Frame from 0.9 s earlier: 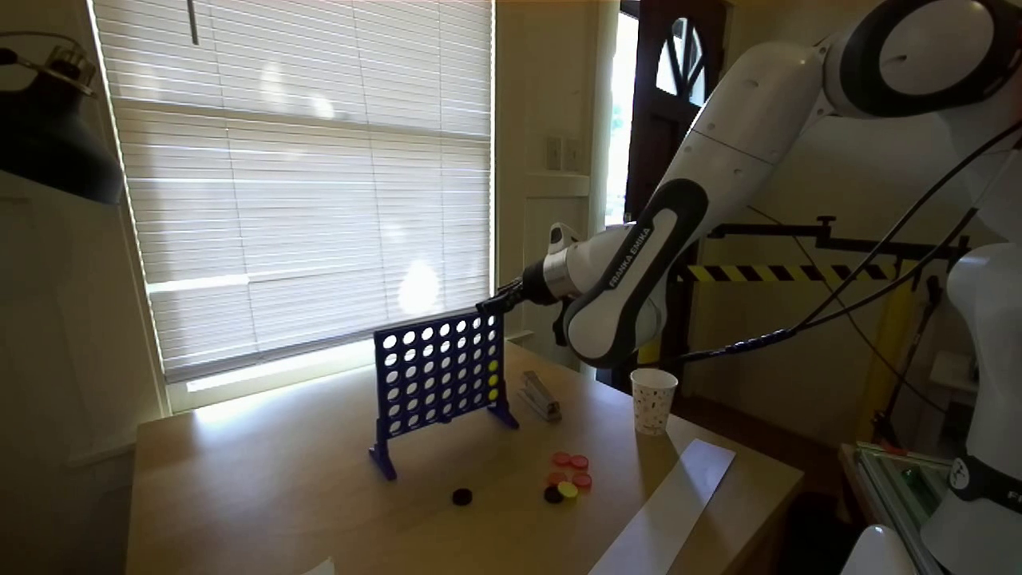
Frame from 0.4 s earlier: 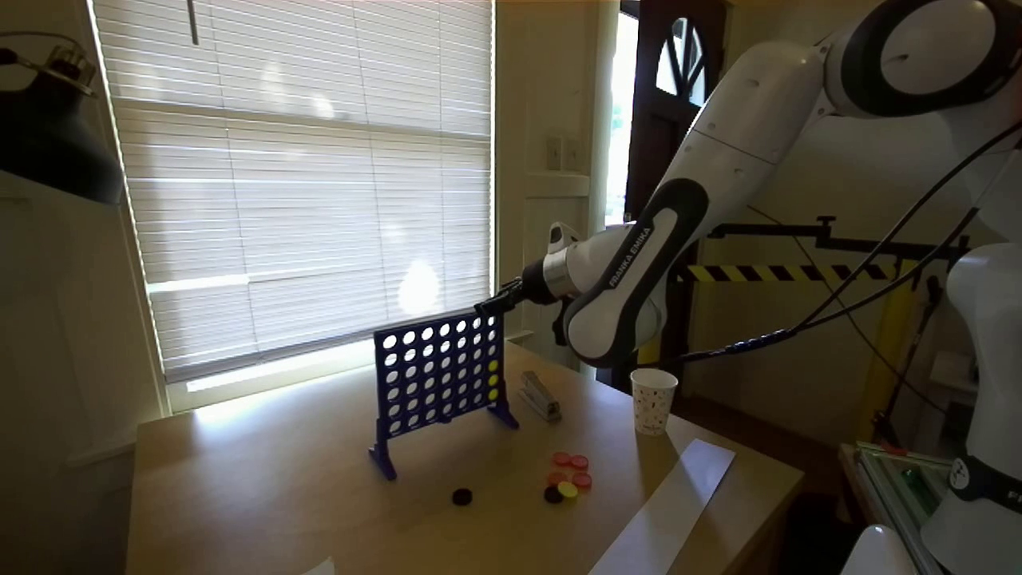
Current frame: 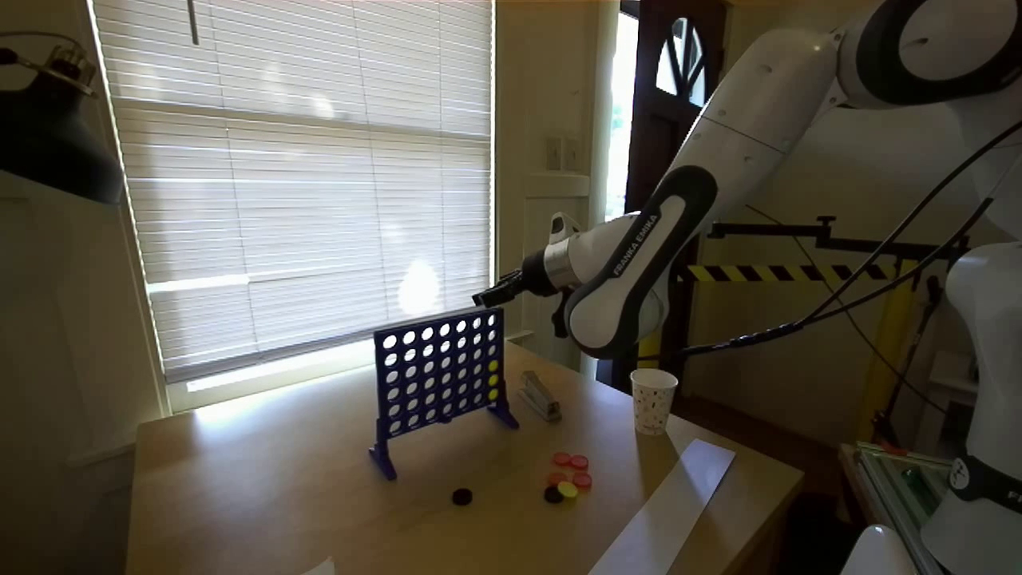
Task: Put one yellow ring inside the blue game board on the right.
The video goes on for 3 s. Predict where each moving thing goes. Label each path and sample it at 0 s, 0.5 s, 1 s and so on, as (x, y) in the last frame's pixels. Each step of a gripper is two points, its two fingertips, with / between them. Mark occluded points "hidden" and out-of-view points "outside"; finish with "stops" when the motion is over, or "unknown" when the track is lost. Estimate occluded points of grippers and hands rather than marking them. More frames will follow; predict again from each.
gripper: (501, 282)/(475, 300) (513, 275)/(487, 291) (531, 287)/(505, 303) (540, 307)/(519, 325) (548, 317)/(529, 335) (555, 320)/(536, 336) (564, 312)/(545, 330)

